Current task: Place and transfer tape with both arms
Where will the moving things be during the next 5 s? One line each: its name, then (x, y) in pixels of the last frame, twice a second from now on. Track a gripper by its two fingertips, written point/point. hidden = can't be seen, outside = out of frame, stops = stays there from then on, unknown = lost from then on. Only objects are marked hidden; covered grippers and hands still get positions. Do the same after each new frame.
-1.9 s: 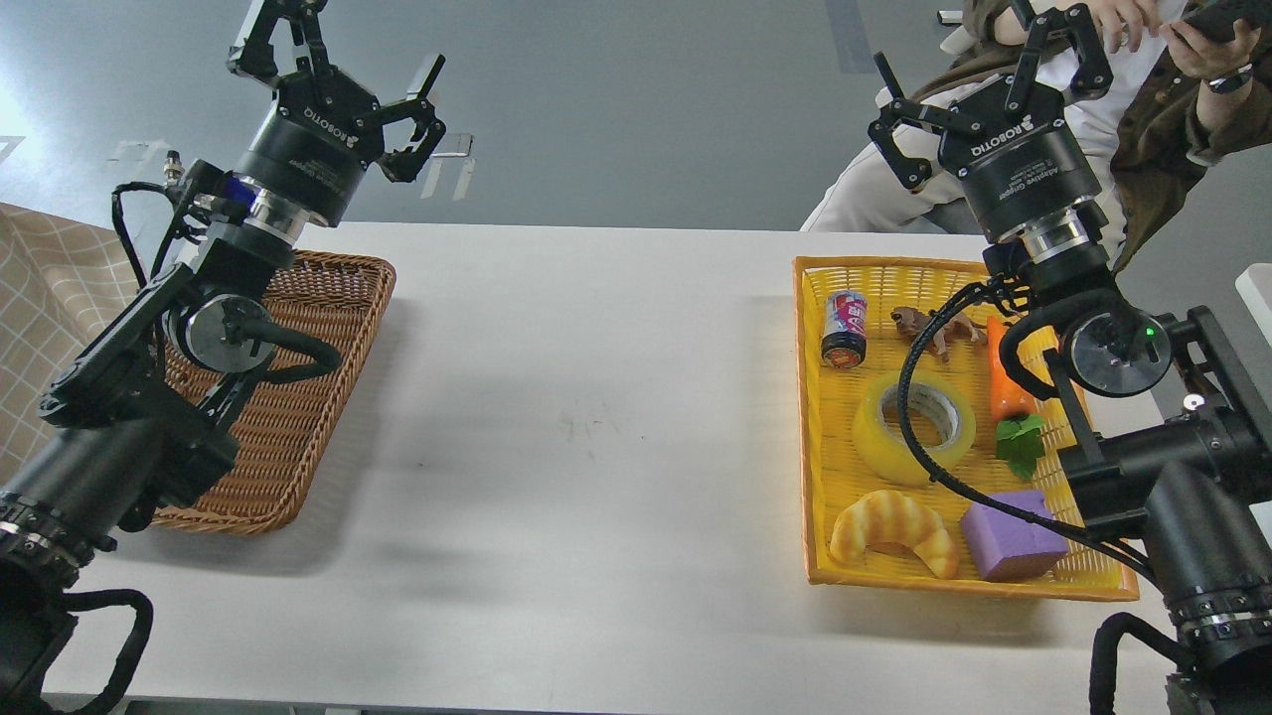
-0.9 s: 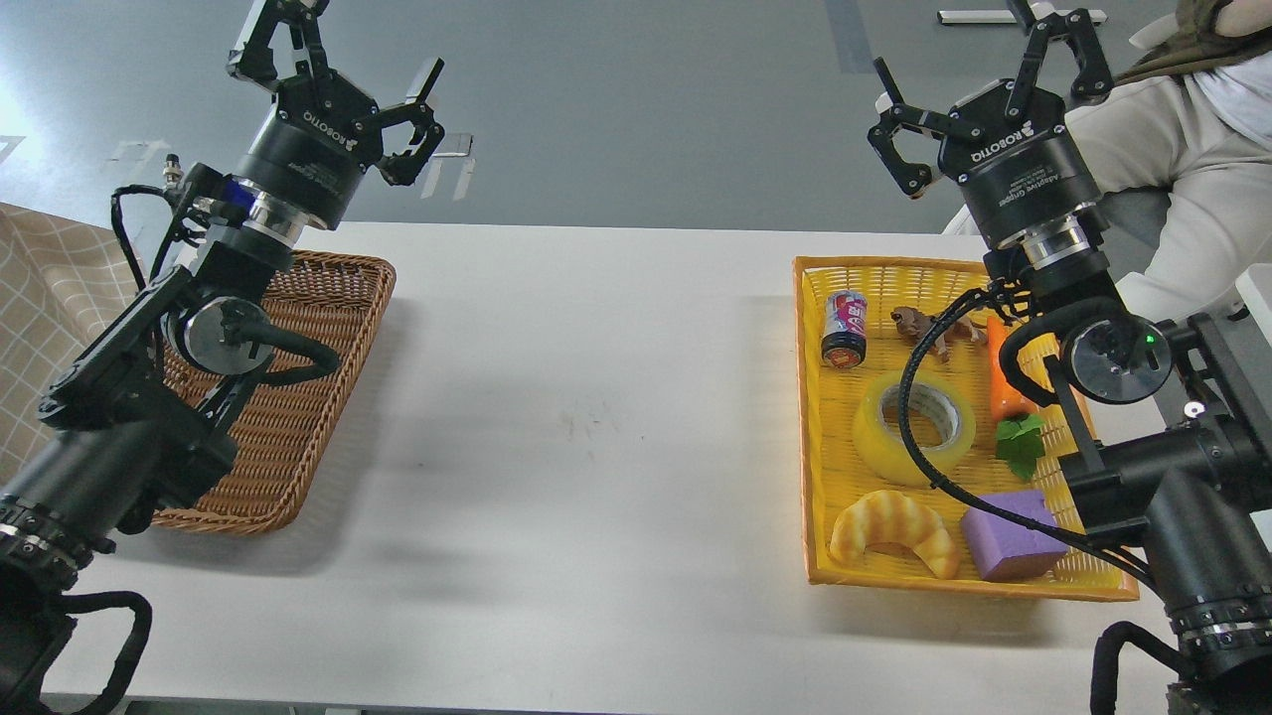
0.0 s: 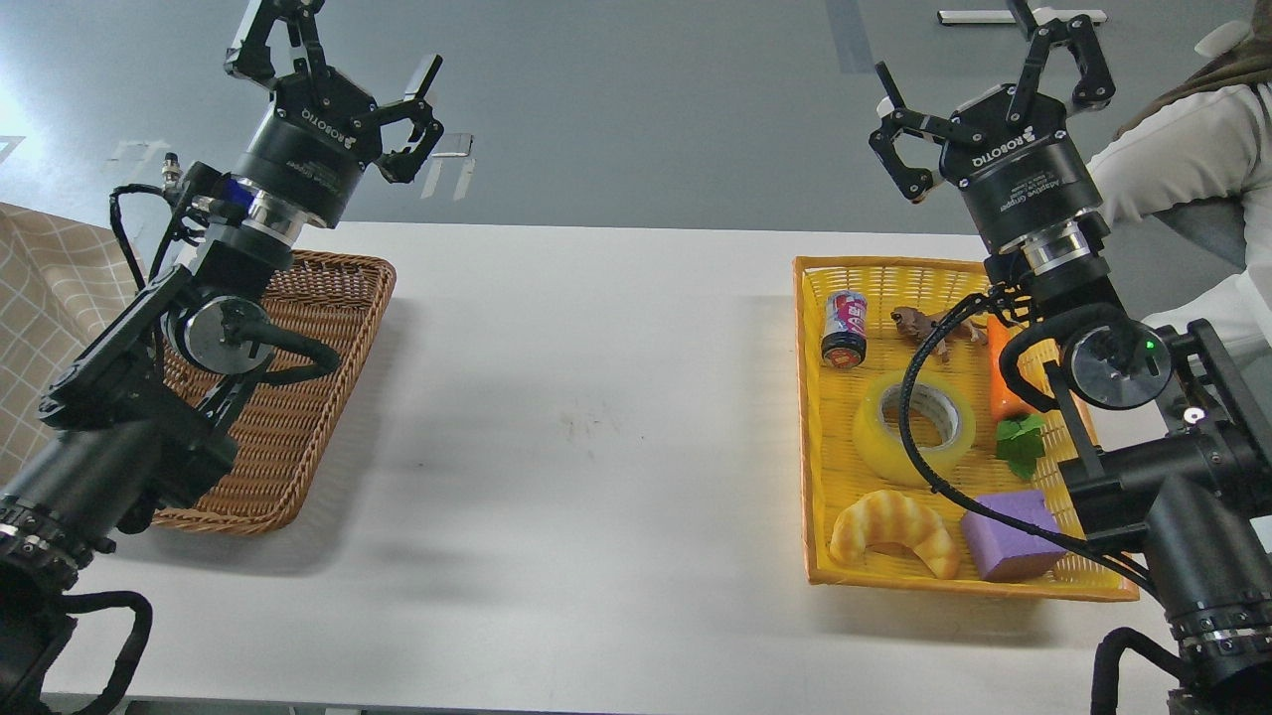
yellow tape roll: (914, 427) (914, 427) (914, 427) (914, 427) (914, 427) (914, 427) (914, 427) (914, 427) (913, 427) (889, 401) (846, 309)
robot's left gripper: outside/(426, 52) outside/(425, 51) outside/(419, 46) outside/(415, 43) outside/(410, 41) outside/(409, 40) outside/(409, 41) outside/(407, 44) stops
robot's right gripper: outside/(891, 59) outside/(892, 65) (1013, 20)/(914, 109) (1039, 71)/(1013, 167) (987, 217)/(1035, 267) (945, 336)/(1021, 328) (926, 394)/(1000, 377) (910, 399)/(969, 387) (921, 411)/(946, 406) (925, 390)/(925, 390) (892, 275)/(892, 275)

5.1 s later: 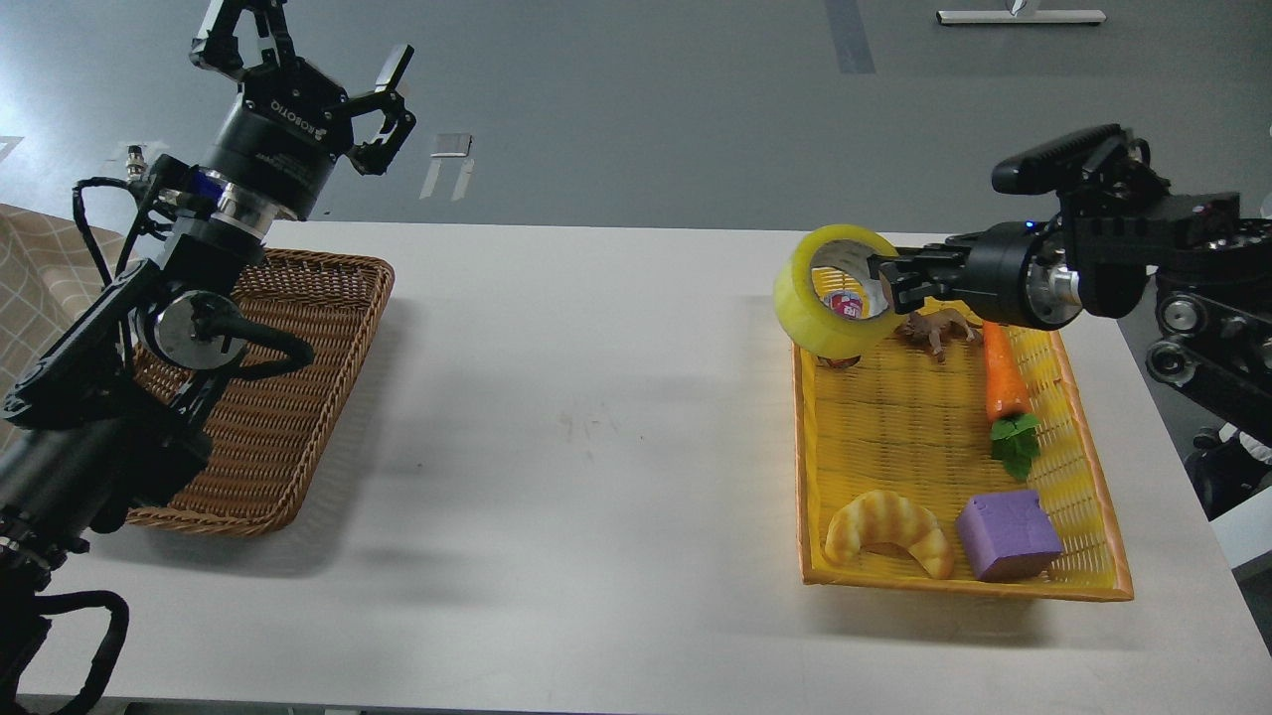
yellow tape roll: (839, 292) (627, 310) (628, 357) (658, 387) (667, 402) stops
robot's left gripper: outside/(397, 41) outside/(386, 33) outside/(376, 29) outside/(372, 30) outside/(376, 32) outside/(376, 39) outside/(380, 49) outside/(385, 53) outside/(395, 73) (413, 27)/(457, 111) (654, 229)/(604, 228)
robot's right gripper: (857, 261)/(857, 261) (658, 284)/(658, 284) (650, 355)/(650, 355) (691, 363)/(691, 363) (666, 395)/(725, 355) (622, 347)/(688, 309) (669, 156)/(736, 176) outside/(881, 57) outside/(944, 77) (1076, 56)/(962, 124) (1142, 119)/(1030, 188)

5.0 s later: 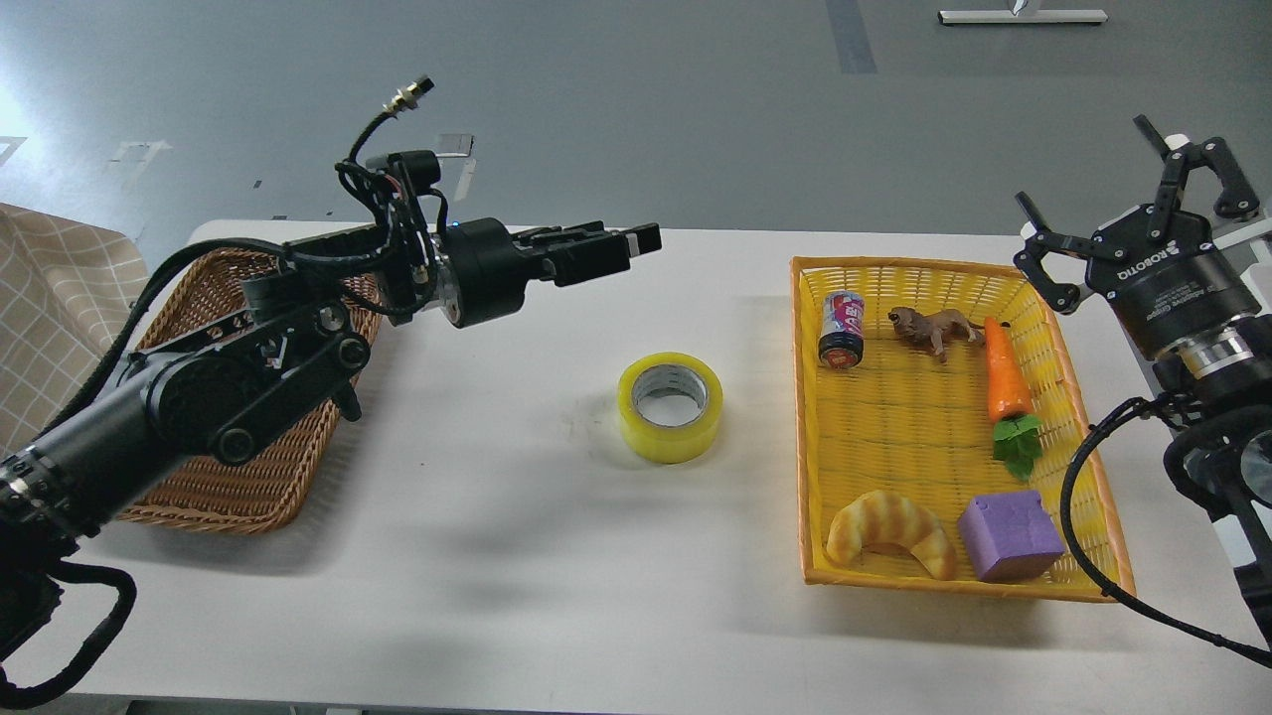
yellow tape roll: (670, 407) (670, 407) (670, 407) (670, 407) (689, 436) (608, 292) (403, 215) (240, 290) (215, 371) (217, 389) (225, 393)
robot's left gripper: (658, 238)/(607, 234) (648, 348)/(591, 305) (674, 372)/(612, 334) (655, 382)/(632, 368) (664, 406)/(664, 406) (591, 273)/(591, 273) (371, 181)/(371, 181) (202, 265)/(202, 265) (176, 343)/(176, 343) (180, 367)/(180, 367) (212, 370)/(159, 357)
robot's right gripper: (1146, 120)/(1033, 189) (1189, 150)/(1075, 216) (1188, 157)/(1075, 222) (1188, 167)/(1076, 231) (1188, 171)/(1077, 235) (1186, 172)/(1074, 236) (1180, 176)/(1070, 239) (1169, 186)/(1060, 247) (1163, 192)/(1054, 252) stops

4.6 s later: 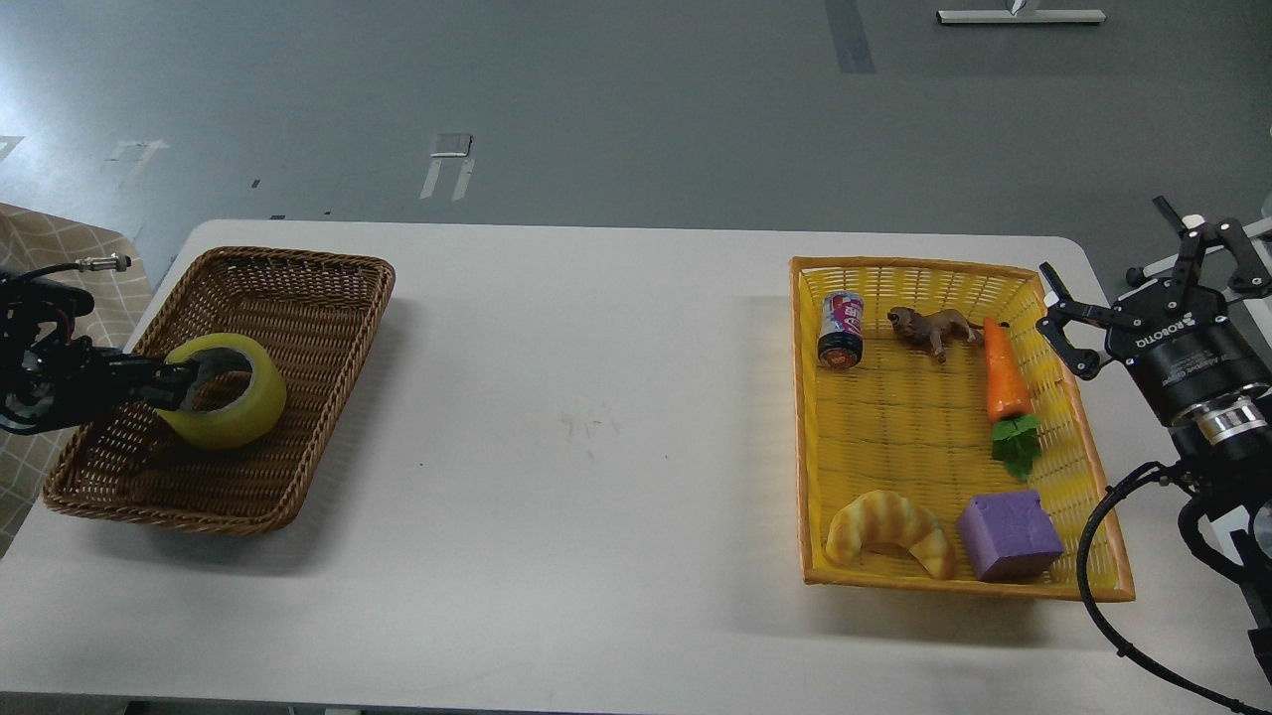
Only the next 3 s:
robot's left gripper: (185, 368)/(185, 368) (220, 362)/(163, 351) (239, 230)/(172, 234) outside/(213, 52) outside outside/(451, 12) (409, 1)/(478, 89)
robot's right gripper: (1161, 200)/(1054, 260) (1161, 201)/(1054, 260) (1159, 201)/(1052, 260) (1169, 179)/(1058, 239) (1198, 66)/(1073, 138) outside/(1067, 74) outside/(953, 74)

